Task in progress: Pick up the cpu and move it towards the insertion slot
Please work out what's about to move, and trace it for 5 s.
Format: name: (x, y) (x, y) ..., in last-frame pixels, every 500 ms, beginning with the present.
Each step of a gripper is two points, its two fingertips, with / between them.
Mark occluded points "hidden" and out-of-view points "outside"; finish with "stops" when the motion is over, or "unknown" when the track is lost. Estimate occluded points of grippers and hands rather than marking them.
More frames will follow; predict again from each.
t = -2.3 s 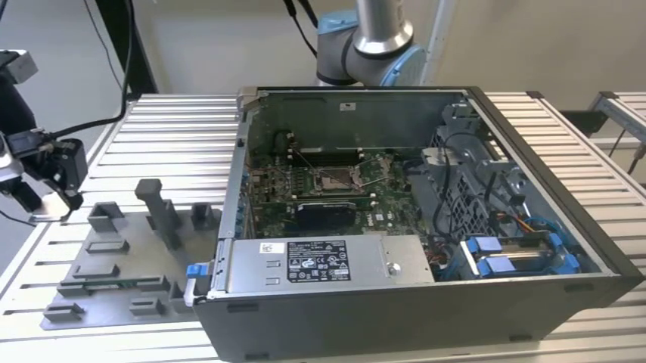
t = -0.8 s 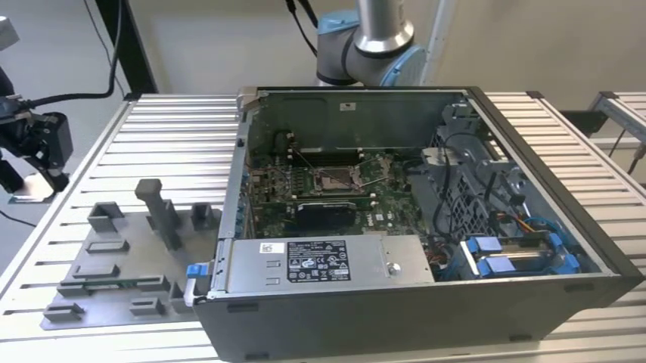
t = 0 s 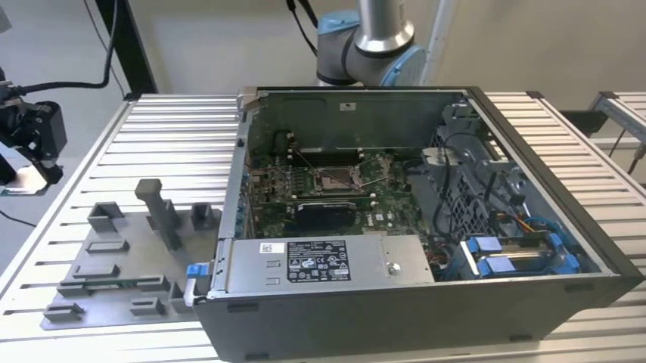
square CPU chip: (25, 181) (22, 177) (18, 172) (14, 167) (16, 164) (17, 161) (19, 158) (22, 157) (33, 157) (48, 156) (64, 156)
black two-finger gripper: (7, 180)/(53, 179) (5, 175)/(50, 175) (2, 170)/(47, 171) (0, 165)/(43, 166) (1, 162)/(45, 163) (1, 159)/(46, 160) (2, 156)/(48, 157) (4, 156)/(51, 155) (15, 157)/(62, 155) (29, 157)/(77, 154) (44, 157)/(92, 154)

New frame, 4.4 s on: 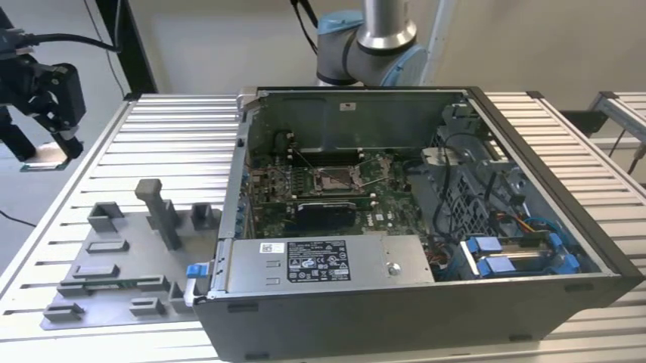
square CPU chip: (45, 156) (61, 156) (76, 156) (90, 155) (105, 154) (124, 154) (144, 154) (163, 153) (175, 152) (188, 152) (202, 152)
black two-finger gripper: (26, 157)/(74, 154) (41, 157)/(89, 154) (56, 156)/(103, 154) (71, 156)/(117, 154) (85, 156)/(130, 153) (104, 156)/(149, 153) (123, 156)/(168, 152) (143, 155)/(187, 151) (154, 154)/(198, 151) (168, 154)/(211, 151) (182, 154)/(225, 151)

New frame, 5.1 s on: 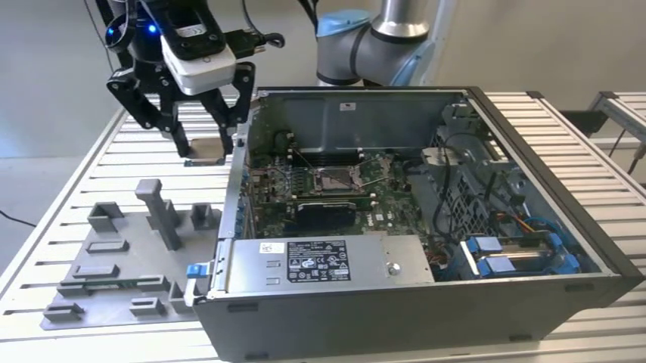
square CPU chip: (206, 151) (222, 151) (240, 151) (259, 150) (275, 150) (290, 150) (305, 149) (320, 149) (335, 148) (349, 148) (355, 146)
black two-finger gripper: (185, 154)/(228, 150) (201, 154)/(245, 151) (219, 153)/(263, 151) (237, 152)/(282, 151) (252, 152)/(296, 151) (267, 152)/(311, 150) (283, 152)/(326, 150) (298, 151)/(341, 149) (313, 151)/(356, 149) (329, 150)/(371, 148) (335, 149)/(376, 148)

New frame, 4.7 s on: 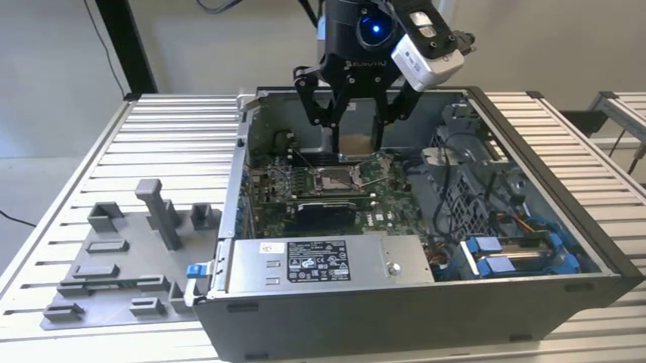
square CPU chip: (355, 147) (356, 146) (356, 144) (356, 143) (356, 140) (355, 135) (353, 129) (351, 123) (349, 117) (347, 110) (346, 105)
black two-finger gripper: (335, 150)/(376, 148) (336, 149)/(376, 147) (336, 147)/(376, 146) (337, 146)/(376, 145) (337, 143)/(376, 142) (336, 138)/(375, 137) (335, 132)/(372, 131) (333, 126)/(370, 125) (331, 120)/(367, 119) (330, 114)/(364, 112) (329, 108)/(362, 107)

